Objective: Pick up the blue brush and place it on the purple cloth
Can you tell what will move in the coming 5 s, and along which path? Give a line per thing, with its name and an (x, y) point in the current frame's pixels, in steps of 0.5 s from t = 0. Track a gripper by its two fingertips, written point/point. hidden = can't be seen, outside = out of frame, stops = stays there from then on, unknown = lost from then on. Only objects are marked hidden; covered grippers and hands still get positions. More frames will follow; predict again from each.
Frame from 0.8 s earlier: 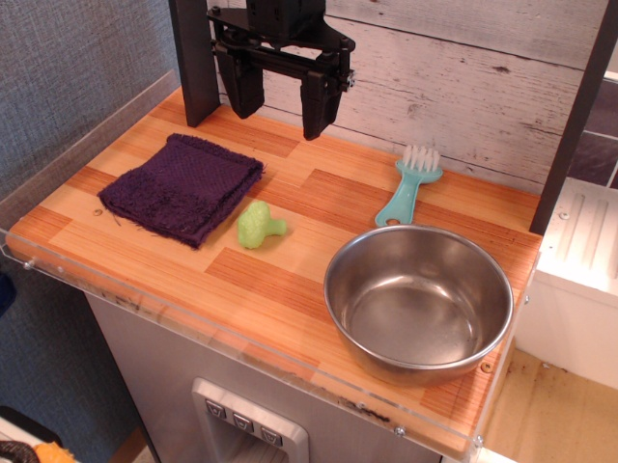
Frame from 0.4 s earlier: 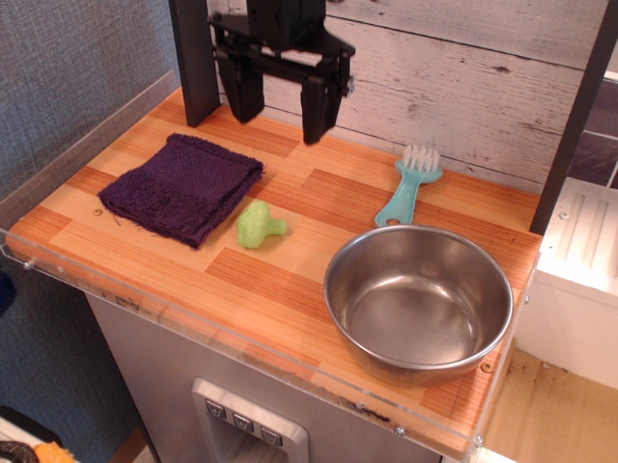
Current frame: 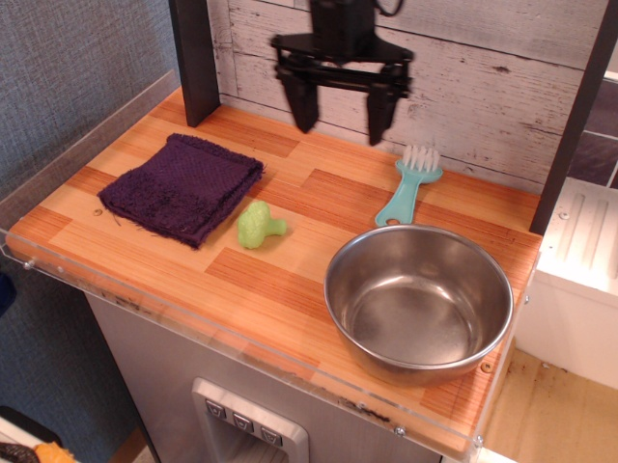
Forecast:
blue brush: (408, 187) (408, 187) (408, 187) (408, 187) (409, 188) (397, 180) (294, 152) (166, 150) (173, 165) (183, 184) (182, 185)
black gripper: (305, 131)/(375, 144) (375, 140)/(440, 157) (379, 165)/(441, 187) (365, 197)/(423, 221) (373, 208)/(419, 226) (370, 202)/(405, 215) (266, 171)/(303, 184) (135, 167)/(171, 180) (141, 169)/(178, 183) (166, 165)/(212, 183) (176, 158)/(231, 179)

